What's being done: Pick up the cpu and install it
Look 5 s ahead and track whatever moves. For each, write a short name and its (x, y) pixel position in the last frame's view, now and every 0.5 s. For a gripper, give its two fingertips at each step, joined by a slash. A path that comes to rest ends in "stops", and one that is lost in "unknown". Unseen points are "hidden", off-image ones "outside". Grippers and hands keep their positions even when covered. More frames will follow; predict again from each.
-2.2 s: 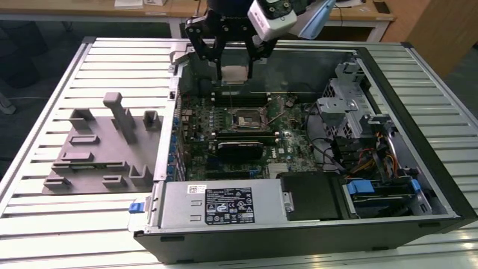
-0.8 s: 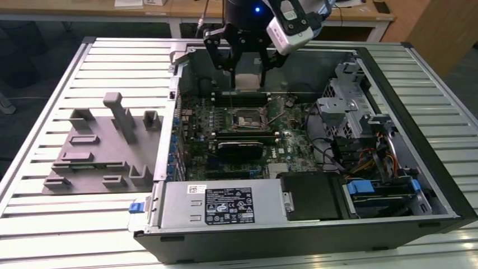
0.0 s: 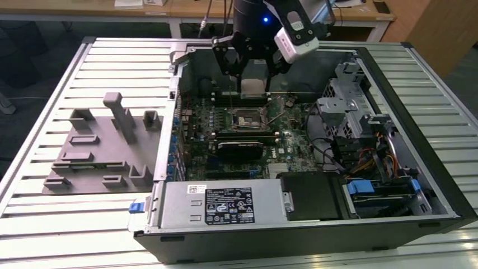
square silver CPU: (252, 87) (256, 90) (258, 92) (259, 94) (259, 95) (258, 96) (257, 96) (256, 96) stops
gripper: (264, 89)/(241, 90) (267, 92)/(244, 92) (269, 94)/(246, 95) (270, 96)/(247, 97) (269, 97)/(247, 98) (268, 98)/(247, 98) (267, 97)/(246, 98) stops

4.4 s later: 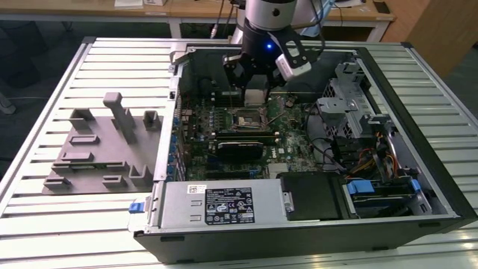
gripper: (264, 98)/(244, 98) (263, 98)/(243, 98) (262, 99)/(242, 99) (259, 100)/(239, 101) (258, 103)/(238, 103) stops

